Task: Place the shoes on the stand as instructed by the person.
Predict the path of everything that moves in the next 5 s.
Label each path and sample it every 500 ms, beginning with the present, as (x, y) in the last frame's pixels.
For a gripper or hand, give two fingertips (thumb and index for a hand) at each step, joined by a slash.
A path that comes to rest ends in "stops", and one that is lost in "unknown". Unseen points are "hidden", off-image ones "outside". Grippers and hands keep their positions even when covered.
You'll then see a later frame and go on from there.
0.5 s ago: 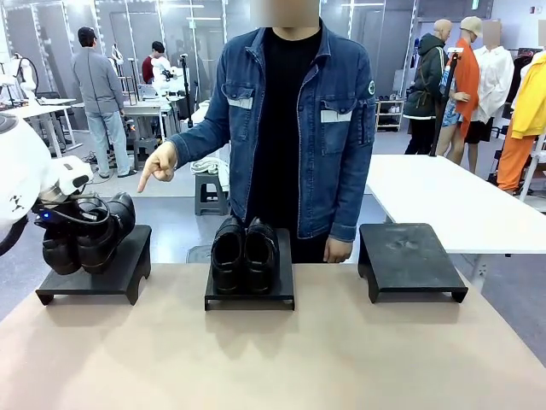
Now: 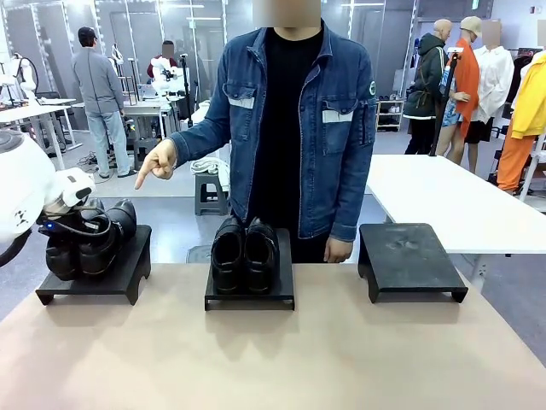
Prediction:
human hand on the left: (154, 171)/(136, 189) (155, 175)/(137, 193) (156, 179)/(139, 197) (165, 192)/(156, 202) (193, 224)/(187, 229) (212, 244)/(208, 249) (216, 246)/(213, 251) stops
robot's left gripper: (85, 245)/(83, 245) (86, 252)/(84, 251) (97, 250)/(69, 248) (99, 245)/(66, 241) (97, 246)/(61, 243) (97, 246)/(61, 243) (97, 246)/(60, 243) (68, 232)/(33, 237) outside outside outside

